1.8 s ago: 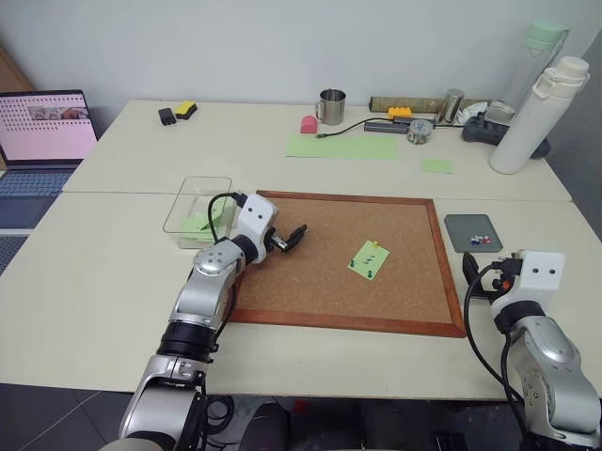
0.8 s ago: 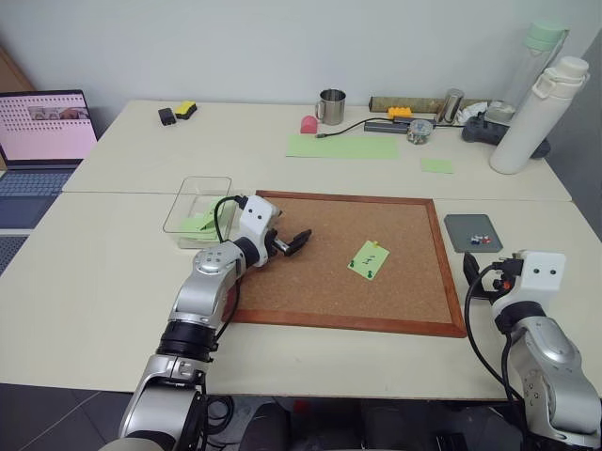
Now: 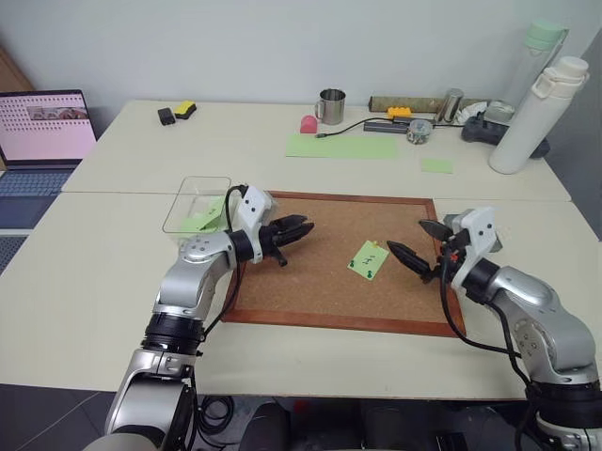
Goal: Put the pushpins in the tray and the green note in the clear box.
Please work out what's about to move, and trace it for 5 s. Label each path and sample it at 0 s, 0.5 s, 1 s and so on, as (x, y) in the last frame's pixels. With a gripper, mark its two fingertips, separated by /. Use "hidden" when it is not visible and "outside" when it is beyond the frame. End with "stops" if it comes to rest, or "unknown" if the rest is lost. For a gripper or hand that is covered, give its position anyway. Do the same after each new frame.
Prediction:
left gripper: (314, 225)/(308, 218) (319, 244)/(315, 240) (323, 256)/(320, 253) (323, 256)/(320, 253) (323, 257)/(320, 254) (323, 260)/(320, 257) (323, 261)/(320, 258) (323, 262)/(320, 259) (322, 264)/(319, 262) stops
right gripper: (387, 241)/(419, 222) (367, 243)/(396, 228) (355, 244)/(382, 232) (360, 243)/(376, 235) (366, 242)/(371, 238) (365, 238)/(368, 235) (363, 231)/(366, 228) (377, 230)/(380, 226) (437, 222)/(440, 219) (467, 217)/(472, 215) (446, 219)/(461, 213)

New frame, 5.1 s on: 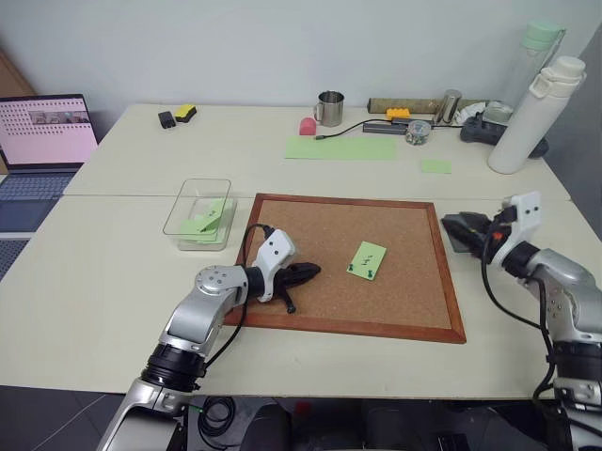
green pushpin: (370, 274) (370, 274) hidden (369, 272) hidden hidden hidden (463, 230) hidden (463, 230) (463, 230)
right gripper: (441, 220)/(459, 212) (359, 275)/(373, 258) (352, 271)/(368, 256) (357, 276)/(363, 267) (361, 266)/(363, 263) (361, 253)/(363, 250) (405, 239)/(412, 236) (448, 225)/(462, 222) (423, 227)/(440, 216) (352, 254)/(366, 237) (336, 271)/(348, 257)

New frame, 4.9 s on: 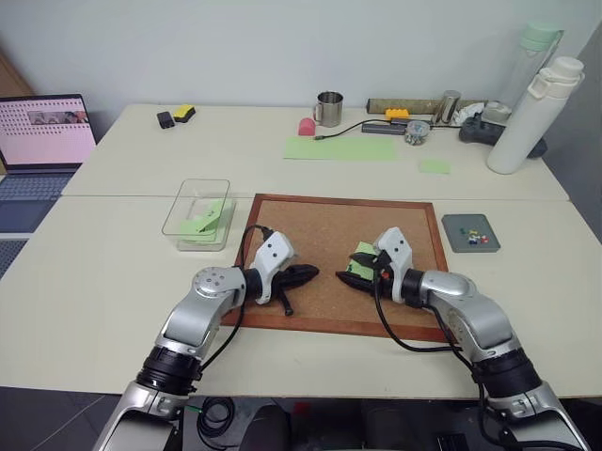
green paper note: (364, 261) (364, 261) (376, 231) (388, 200) (388, 215) (369, 227) (349, 232) (336, 230) (328, 225) (338, 218) (371, 219)
left gripper: (319, 271)/(316, 268) (319, 272)/(316, 270) (320, 270)/(317, 267) (322, 268)/(319, 265) (325, 237)/(317, 231) (337, 233)/(329, 228) (347, 235)/(341, 232) (346, 231)/(343, 230) (335, 222)/(332, 220) (345, 213)/(342, 212) (381, 217)/(378, 215)
right gripper: (335, 272)/(349, 256) (340, 264)/(343, 261) (349, 230)/(352, 227) (357, 195)/(360, 193) (360, 229)/(362, 225) (344, 251)/(345, 246) (326, 261)/(327, 256) (315, 260)/(315, 255) (316, 255)/(317, 250) (373, 225)/(375, 220) (461, 212)/(465, 210)

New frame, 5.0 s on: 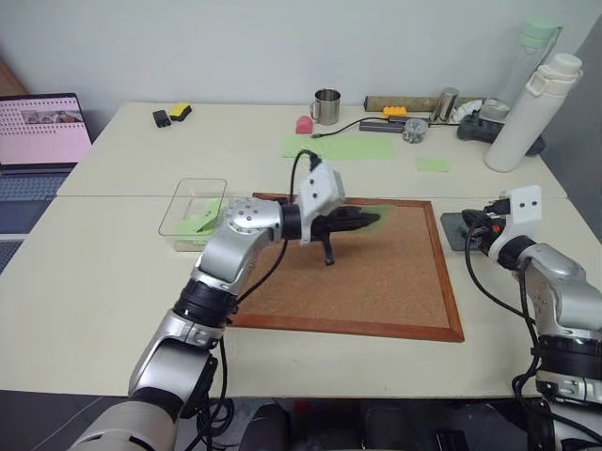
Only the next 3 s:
green paper note: (371, 219) (376, 237) (376, 236) (245, 195) (192, 191) (197, 208) hidden
left gripper: (381, 217)/(378, 215) (385, 237)/(382, 235) (385, 235)/(382, 233) (252, 189)/(248, 188) (197, 185)/(194, 184) (207, 192)/(187, 190) (259, 197)/(229, 182)
right gripper: (461, 212)/(465, 210) (463, 219)/(467, 217) (466, 214)/(482, 212) (391, 203)/(404, 188) (362, 208)/(373, 189) (364, 213)/(375, 194) (375, 217)/(387, 199)

